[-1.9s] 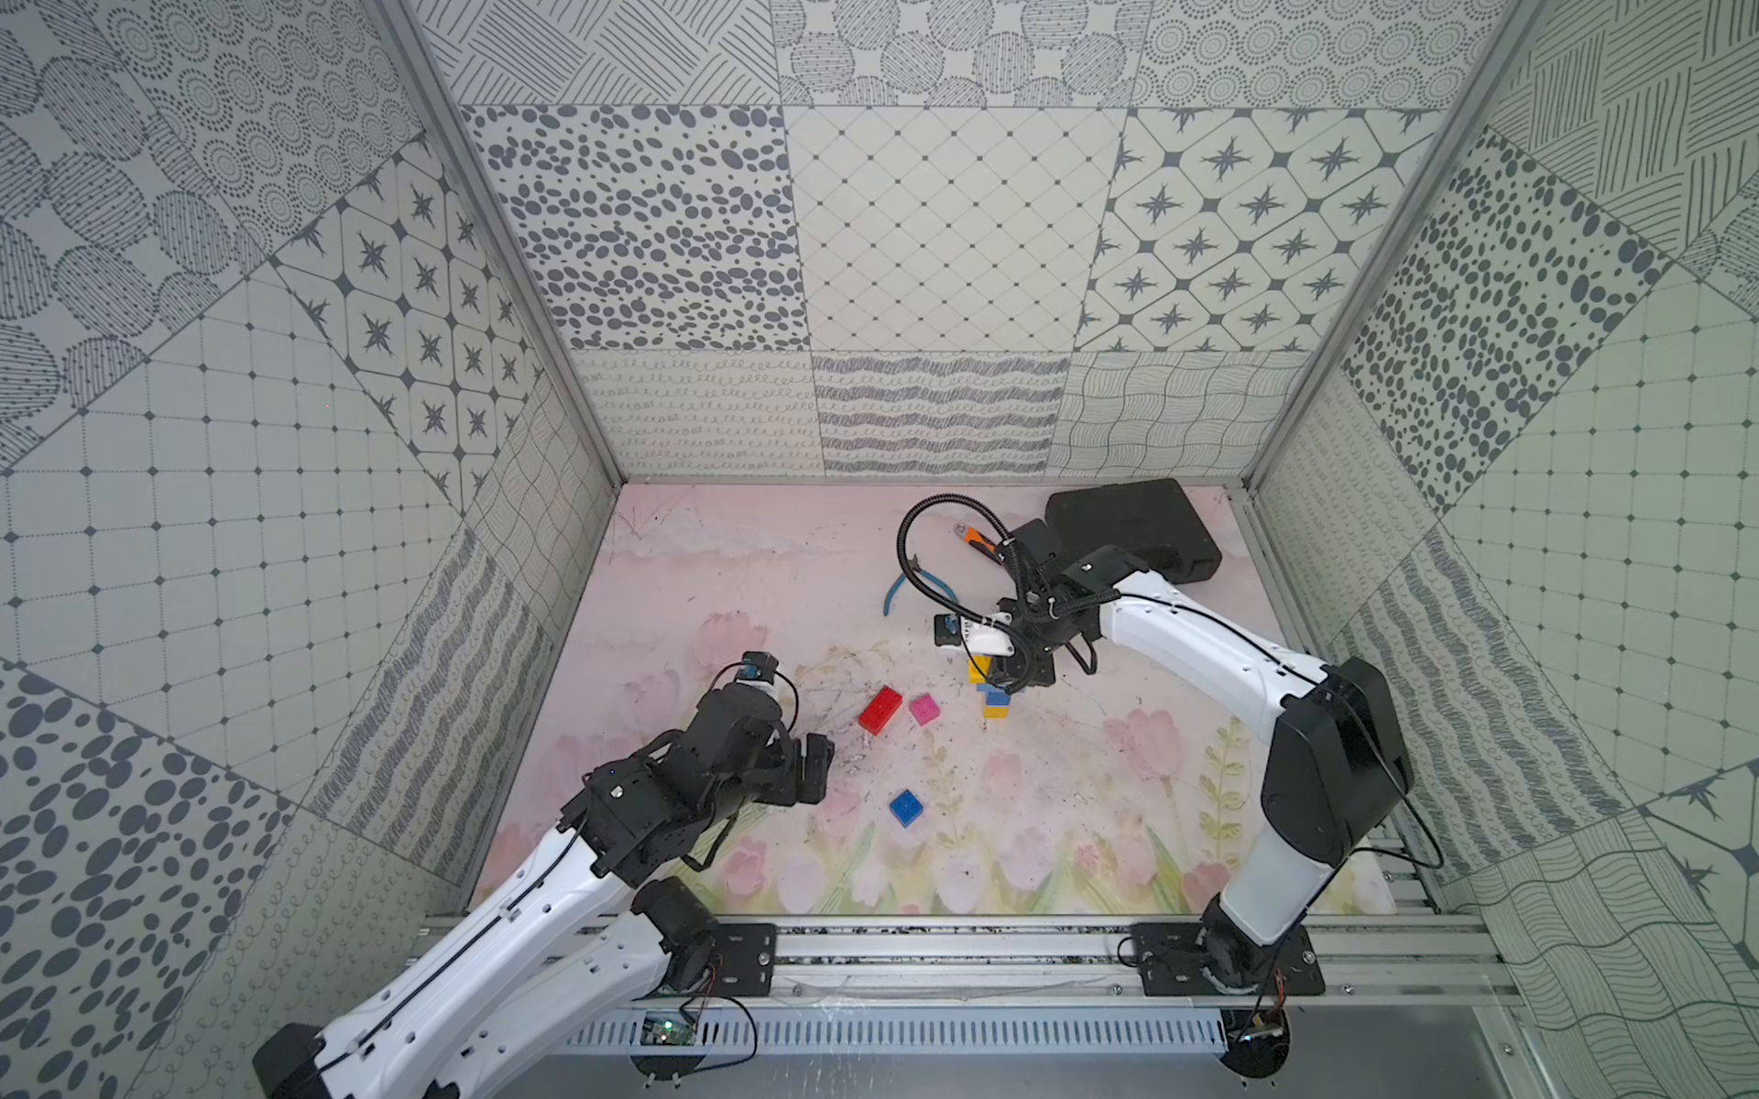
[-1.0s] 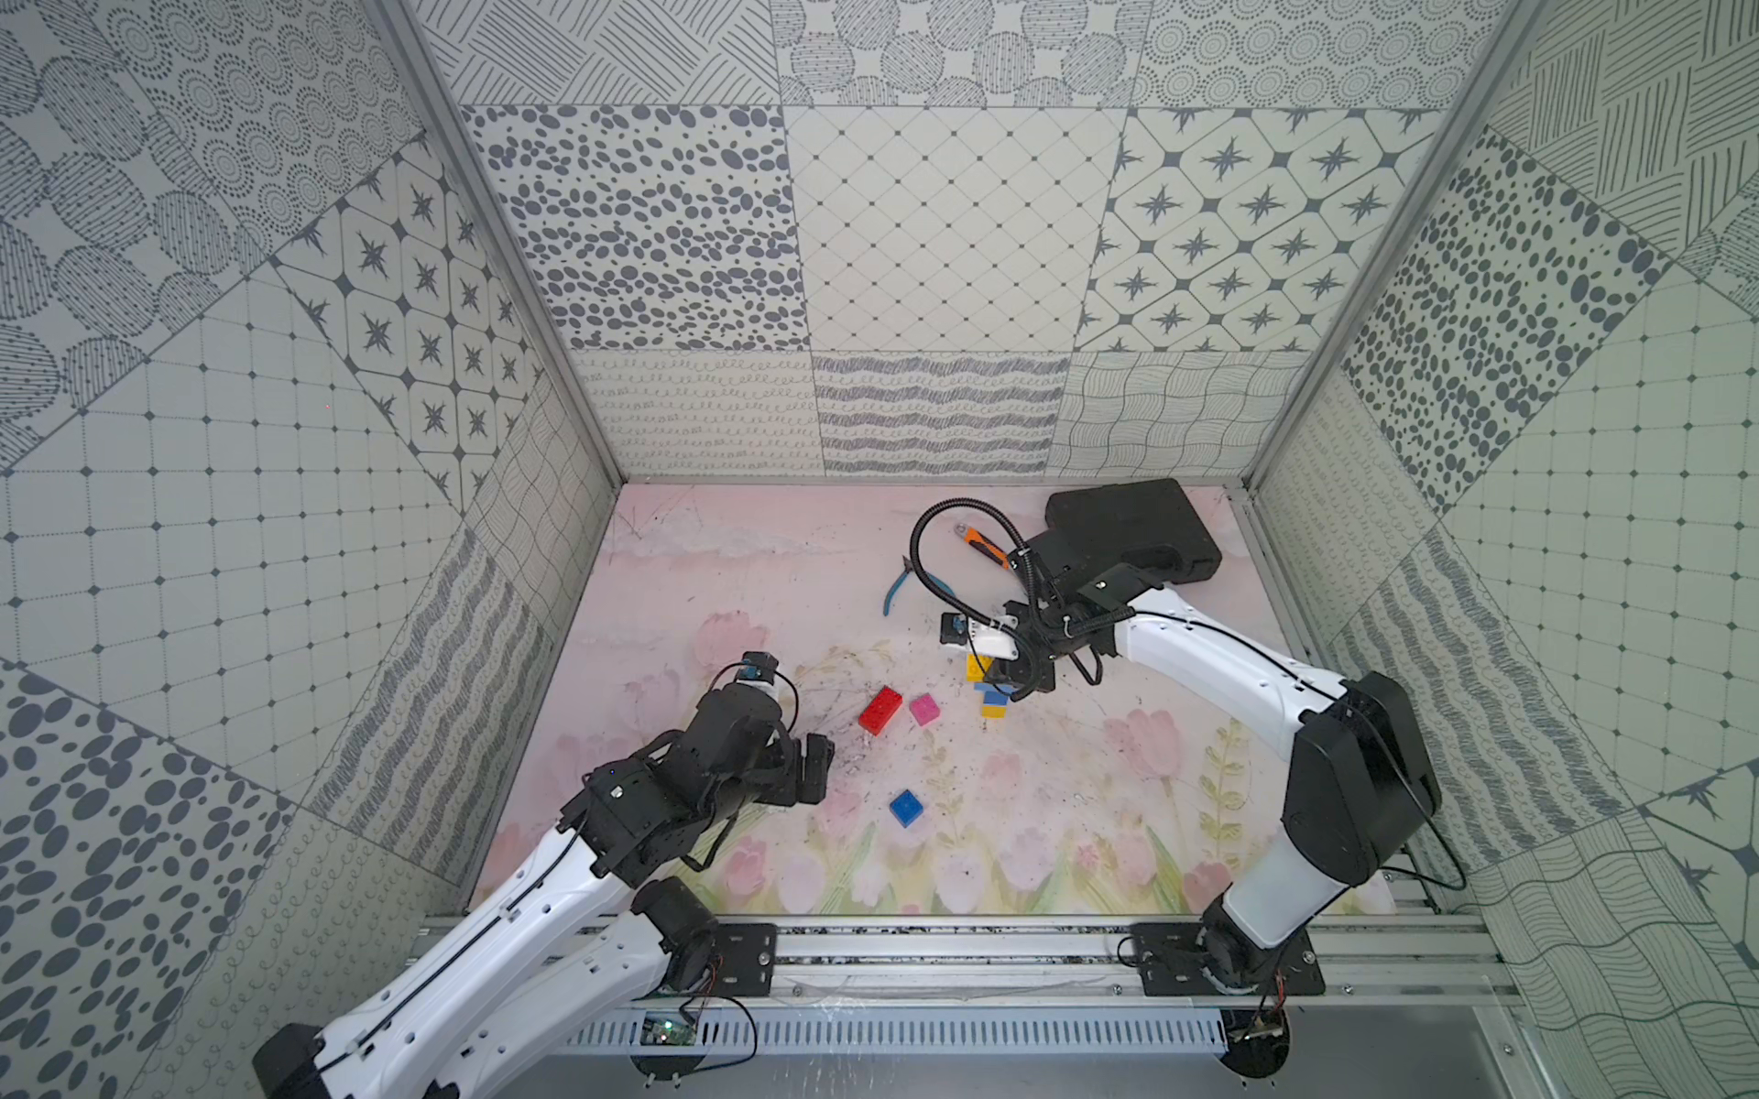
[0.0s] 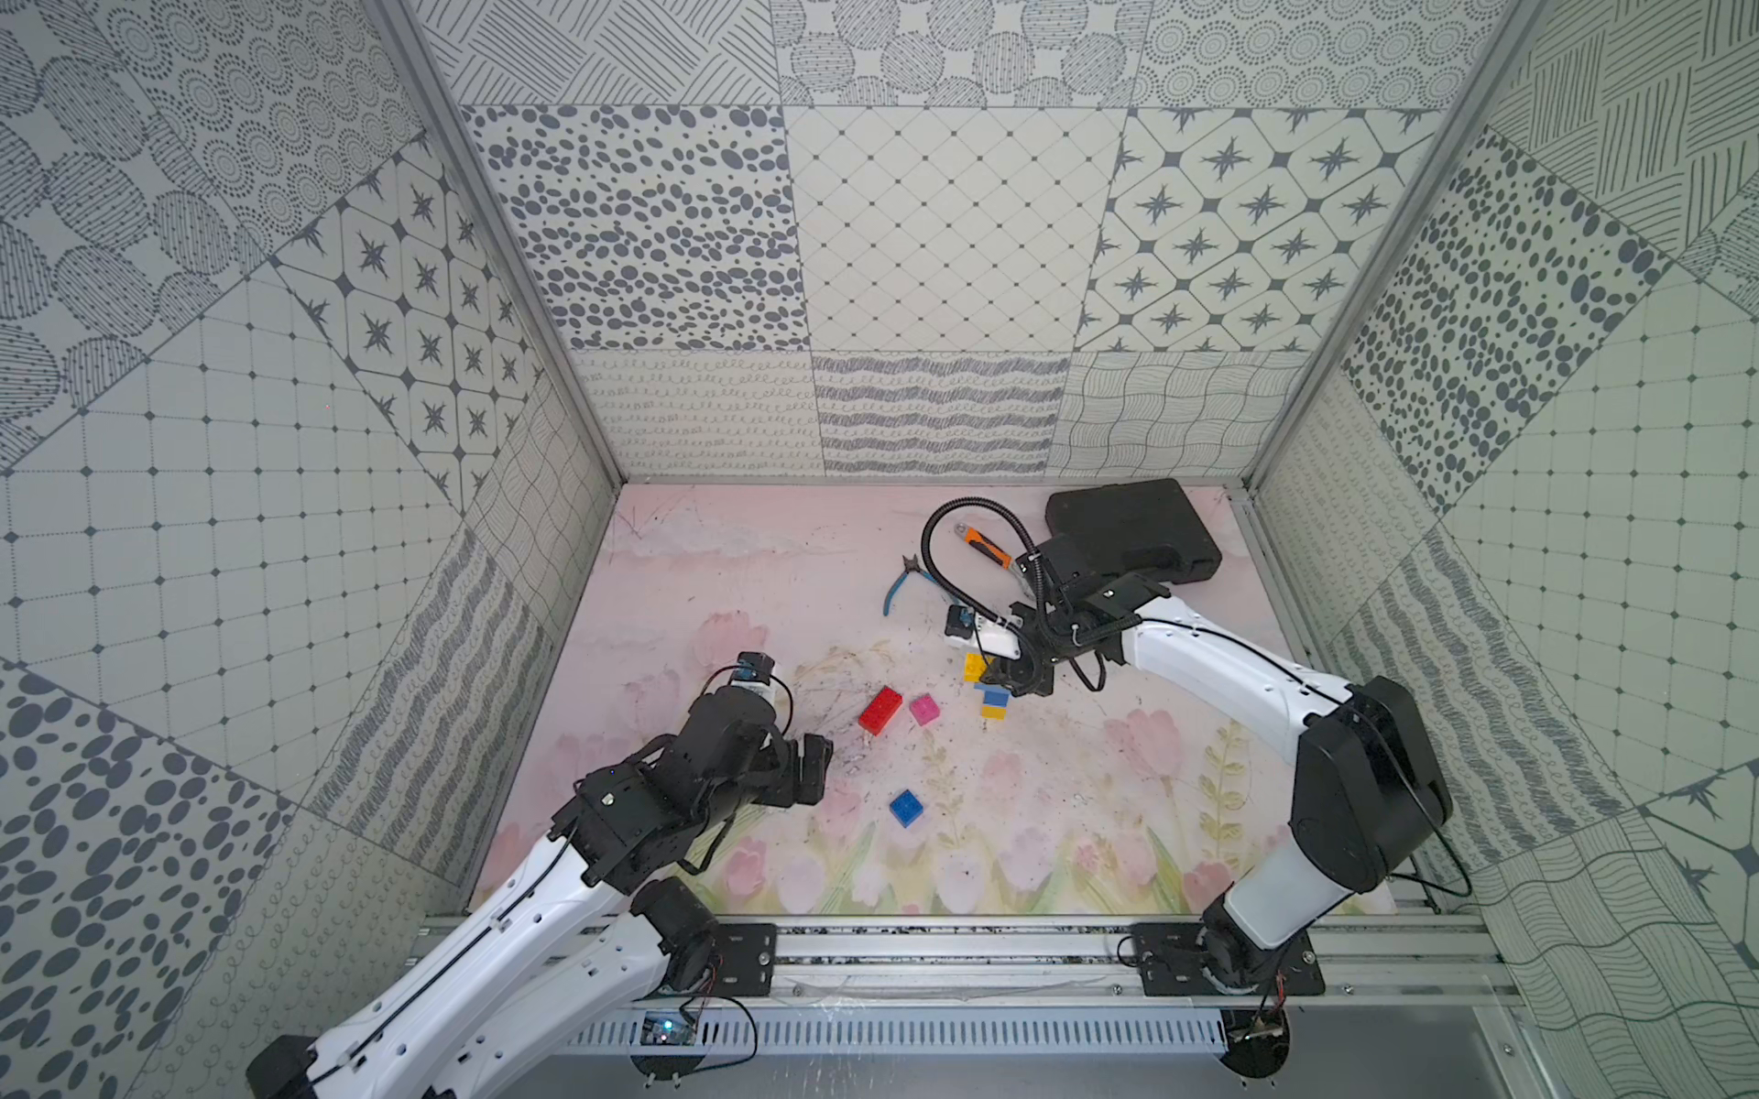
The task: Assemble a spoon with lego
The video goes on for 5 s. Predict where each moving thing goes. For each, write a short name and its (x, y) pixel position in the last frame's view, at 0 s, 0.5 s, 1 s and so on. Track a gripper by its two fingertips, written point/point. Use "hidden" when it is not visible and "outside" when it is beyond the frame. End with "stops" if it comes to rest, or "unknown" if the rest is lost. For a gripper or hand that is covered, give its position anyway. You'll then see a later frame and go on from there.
robot's left gripper: (756, 740)/(828, 747) (757, 741)/(829, 748) (757, 740)/(829, 748) (756, 740)/(828, 747) (759, 738)/(831, 745) (804, 727)/(872, 746) (810, 720)/(878, 742) stops
robot's right gripper: (985, 685)/(987, 663) (986, 684)/(988, 662) (993, 694)/(998, 665) (995, 699)/(1006, 646) (1011, 640)/(1012, 638) (999, 672)/(1000, 670) stops

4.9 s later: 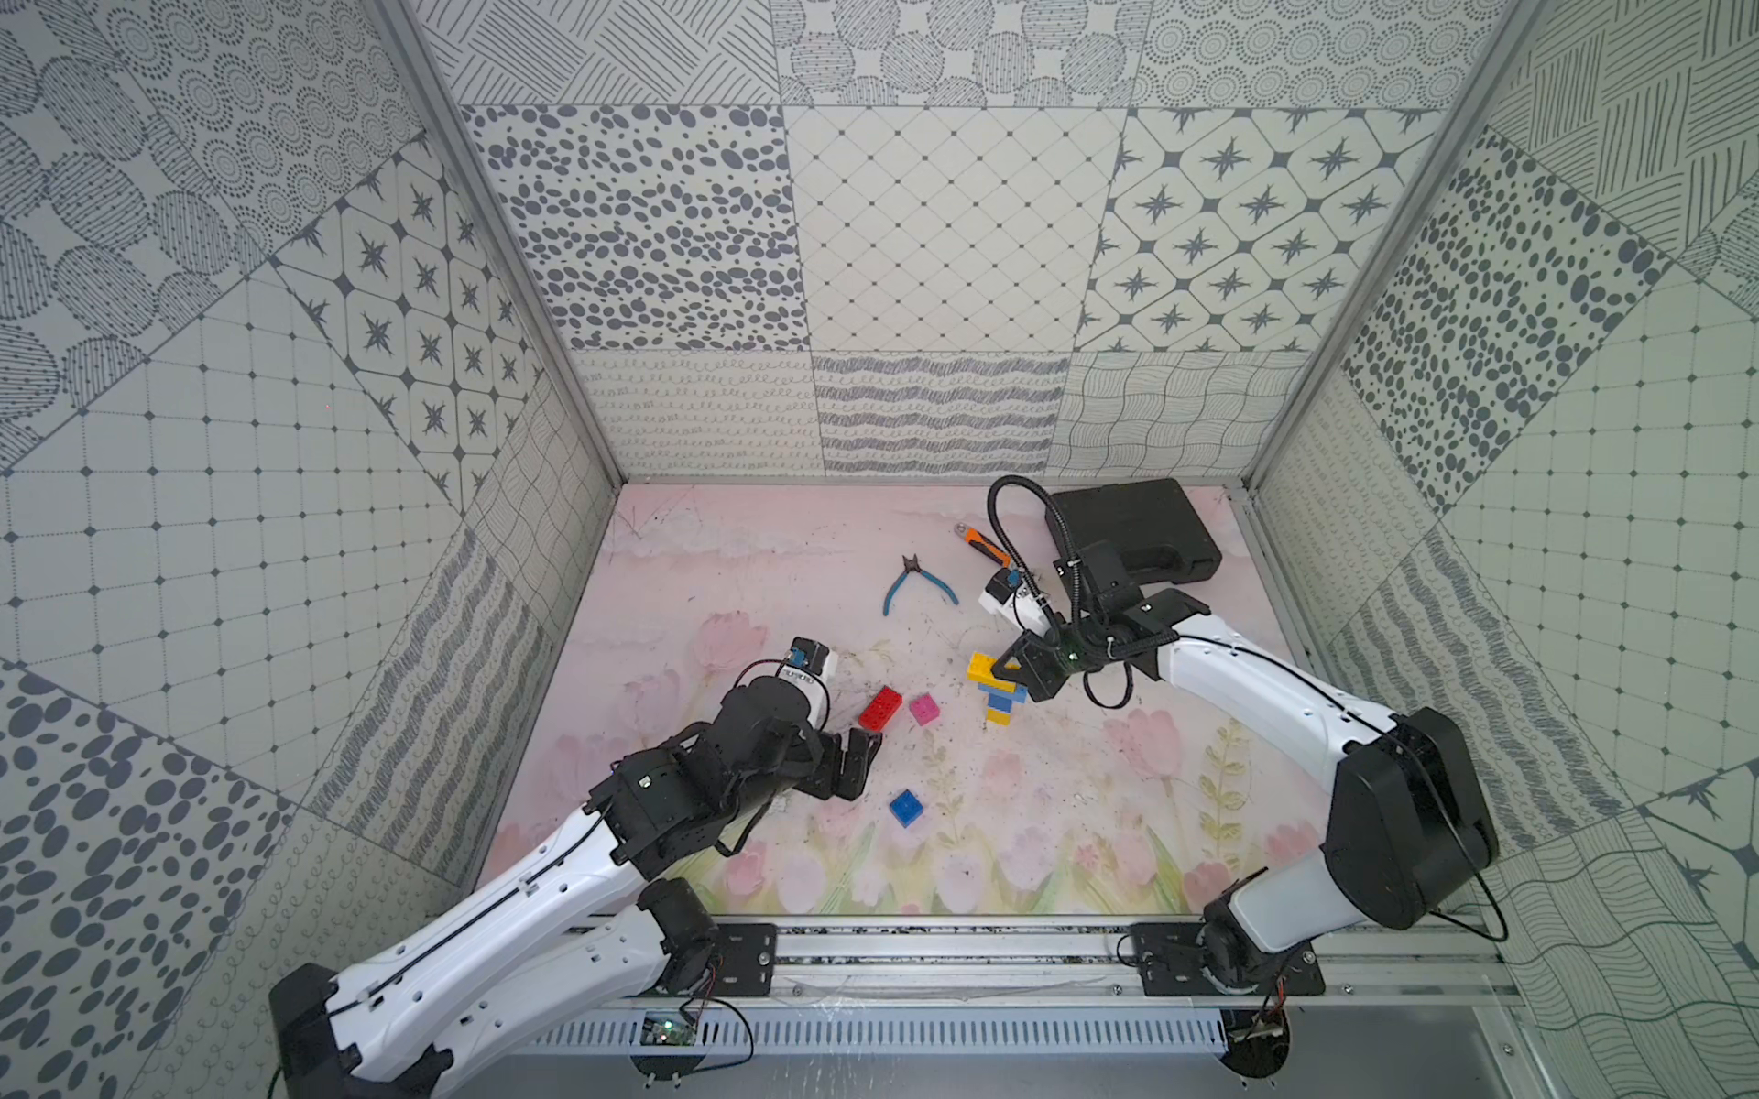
robot's left gripper: (810, 715)/(878, 737) (826, 706)/(893, 732) (850, 677)/(908, 703) (856, 695)/(901, 720) (860, 691)/(902, 718) (855, 695)/(897, 721) (802, 697)/(856, 710) (746, 692)/(818, 692) (726, 690)/(801, 689) stops
robot's right gripper: (994, 673)/(995, 672) (989, 655)/(1007, 635) (1040, 641)/(1089, 606) (1059, 668)/(1107, 637) (1046, 691)/(1093, 670) (1021, 735)/(1066, 704) (929, 846)/(979, 799) (884, 838)/(935, 796) (890, 825)/(924, 795) (896, 818)/(921, 795) (897, 801)/(916, 782)

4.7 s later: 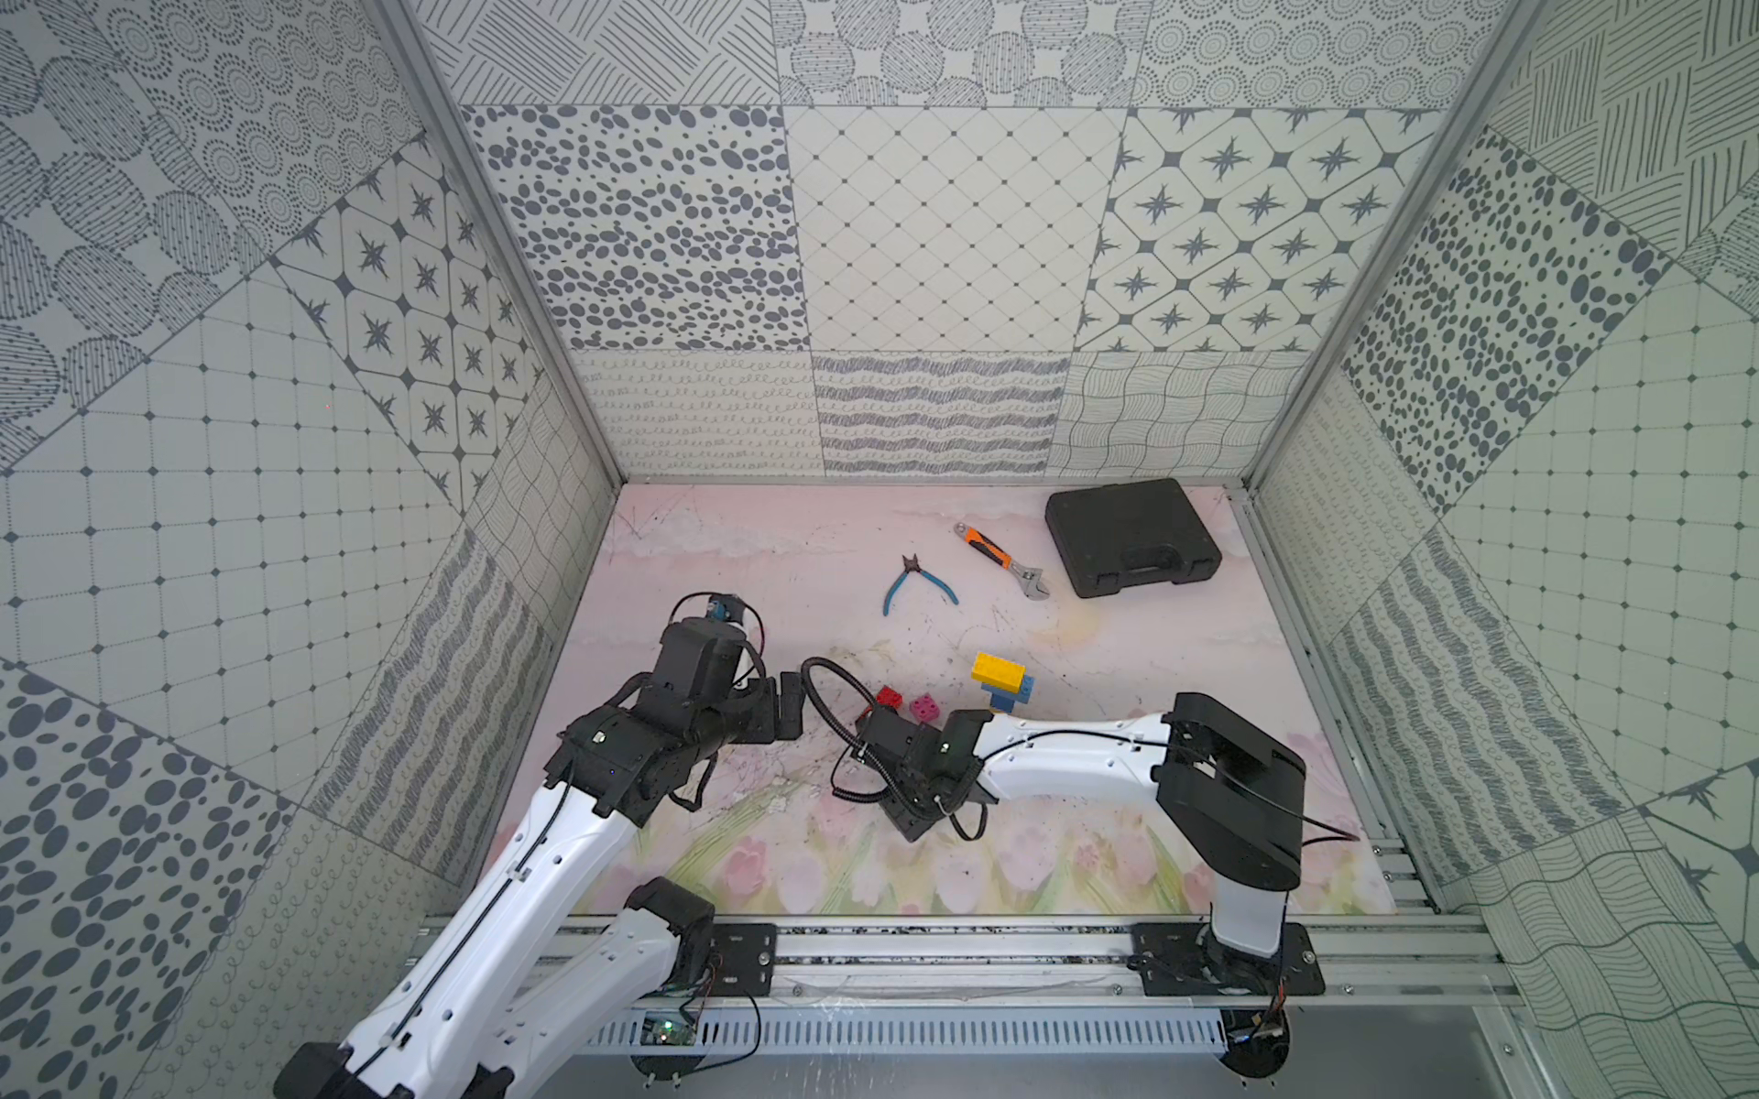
small dark blue lego brick: hidden hidden (910, 802) (910, 802) hidden hidden hidden hidden hidden hidden (1044, 698)
robot's left gripper: (726, 691)/(802, 690) (739, 680)/(813, 683) (859, 663)/(920, 686) (852, 660)/(913, 680) (758, 690)/(827, 690) (736, 713)/(807, 709) (736, 717)/(807, 713) (734, 721)/(806, 717) (740, 712)/(811, 708) (825, 673)/(887, 676) (908, 651)/(962, 659)
robot's right gripper: (898, 814)/(919, 794) (900, 749)/(915, 734) (1000, 682)/(1009, 673) (962, 758)/(991, 718) (887, 835)/(924, 795) (890, 821)/(921, 788) (897, 815)/(918, 792) (898, 810)/(915, 792) (907, 736)/(924, 719) (1006, 697)/(1022, 677) (1032, 698)/(1046, 679)

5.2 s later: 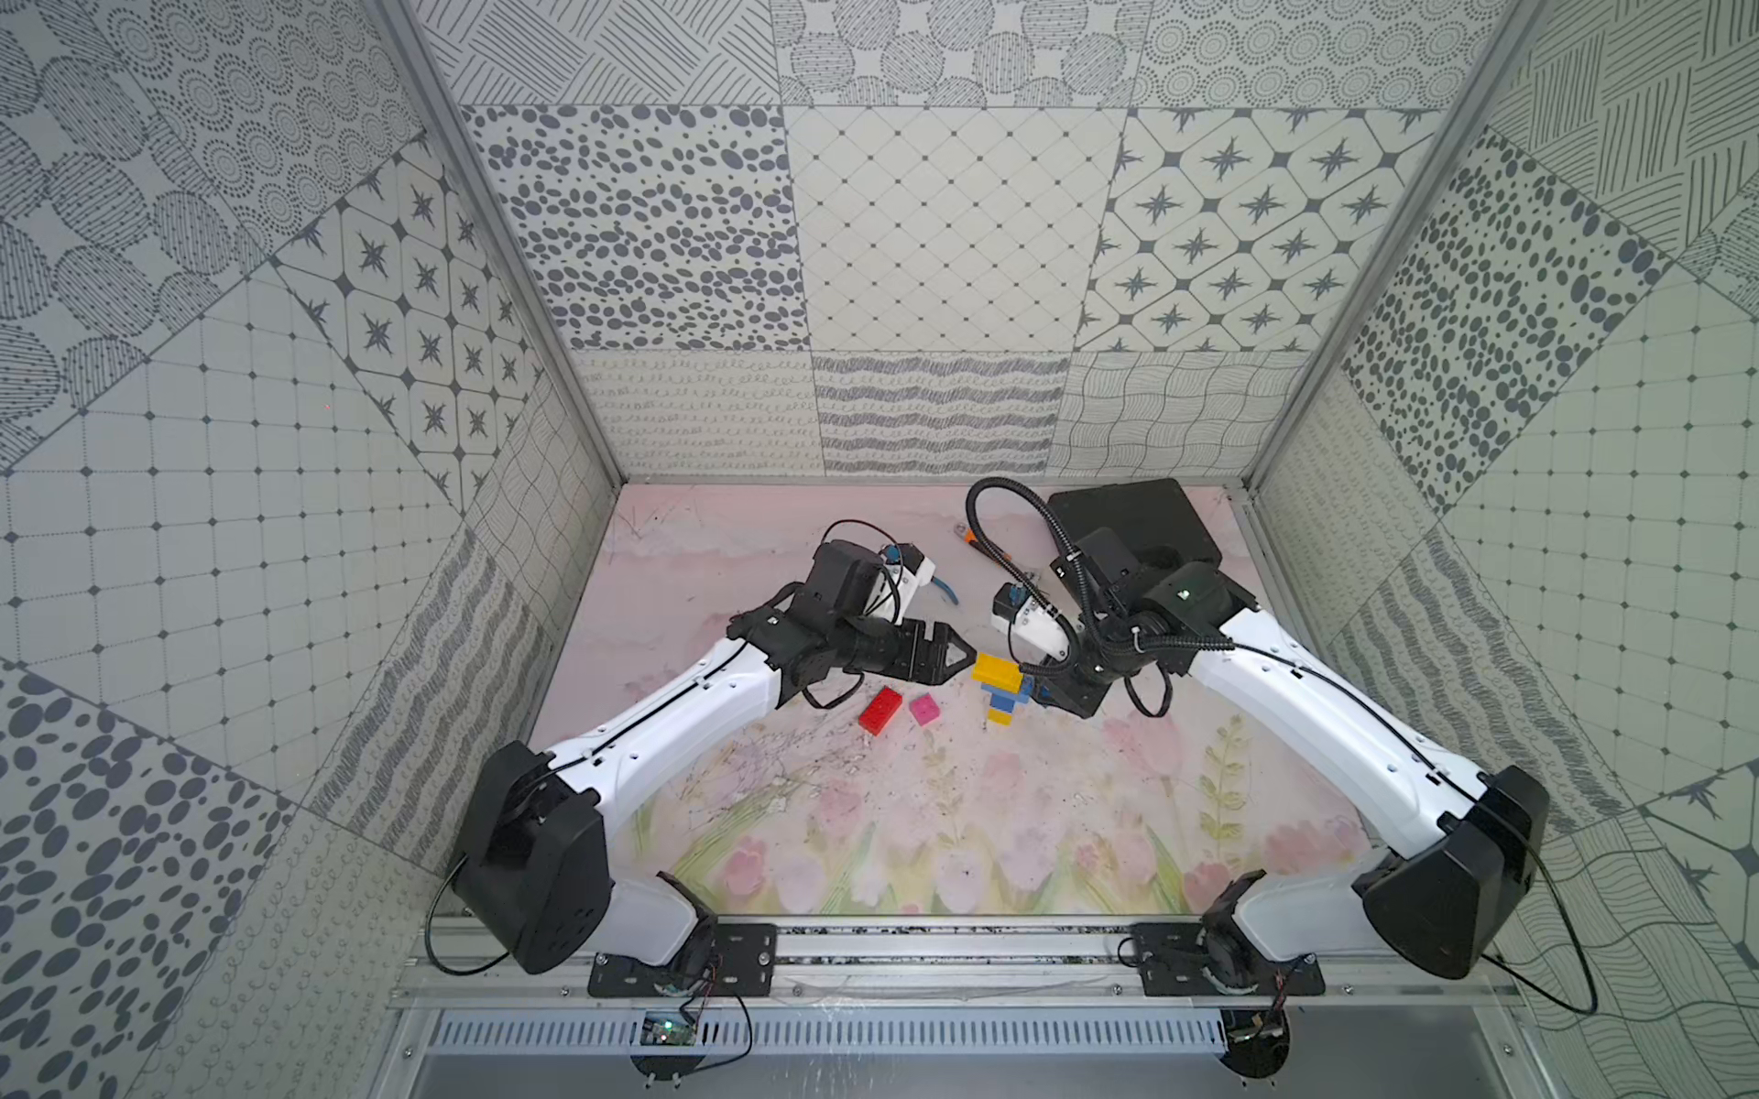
robot's left gripper: (927, 649)/(975, 658) (945, 657)/(987, 665) (955, 662)/(992, 670) stops

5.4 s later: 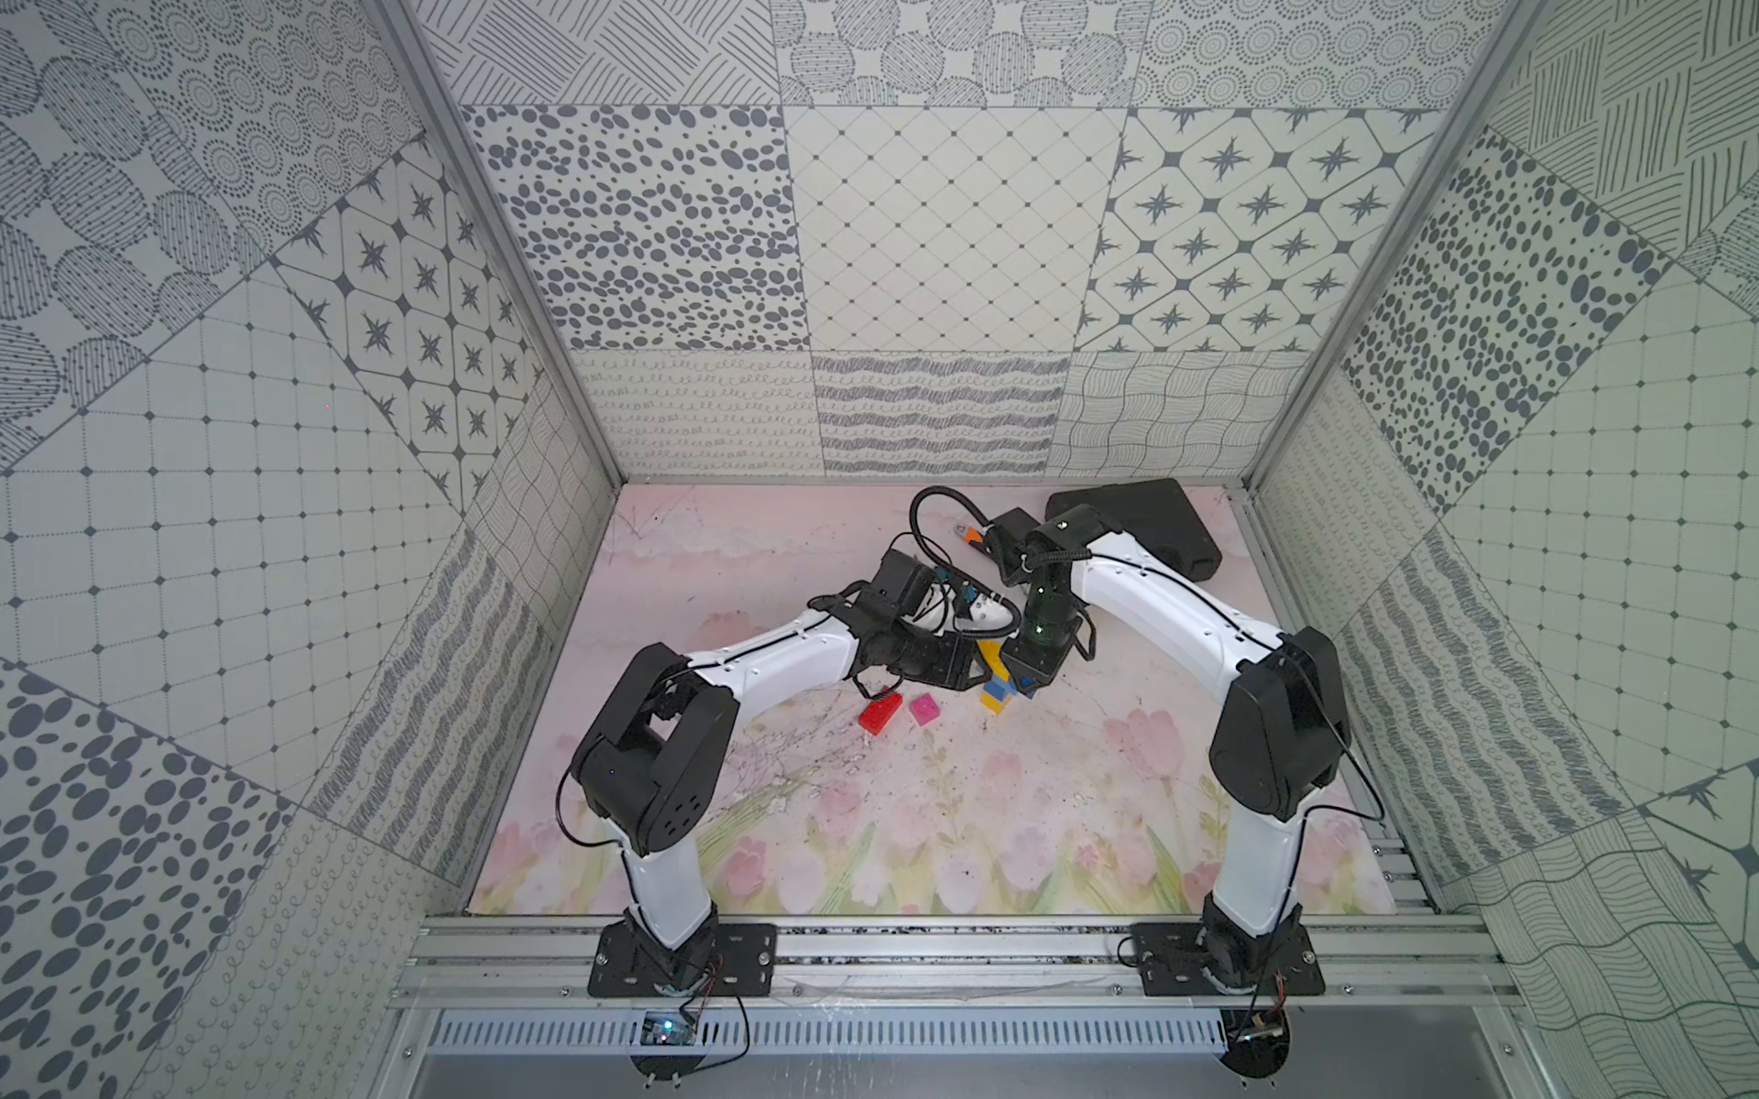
small dark blue lego brick: hidden hidden (1119, 695) (1113, 725) (1119, 728) (1116, 728) (1115, 726) (1096, 711) (1050, 692) (1035, 691) (1028, 687)
robot's left gripper: (962, 671)/(994, 678) (953, 648)/(994, 658) (914, 629)/(956, 639) (903, 642)/(947, 653) (901, 647)/(947, 658) (900, 652)/(946, 662) (900, 656)/(945, 666) (917, 648)/(959, 654) (950, 641)/(974, 644) (960, 635)/(984, 637) (969, 638)/(993, 641)
robot's right gripper: (1020, 691)/(1031, 674) (1035, 674)/(1049, 656) (1104, 692)/(1127, 689) (1097, 727)/(1126, 726) (1103, 727)/(1140, 727) (1099, 728)/(1134, 728) (1106, 726)/(1129, 726) (1087, 697)/(1110, 693) (1042, 702)/(1060, 690) (1027, 691)/(1043, 677) (1024, 690)/(1038, 674)

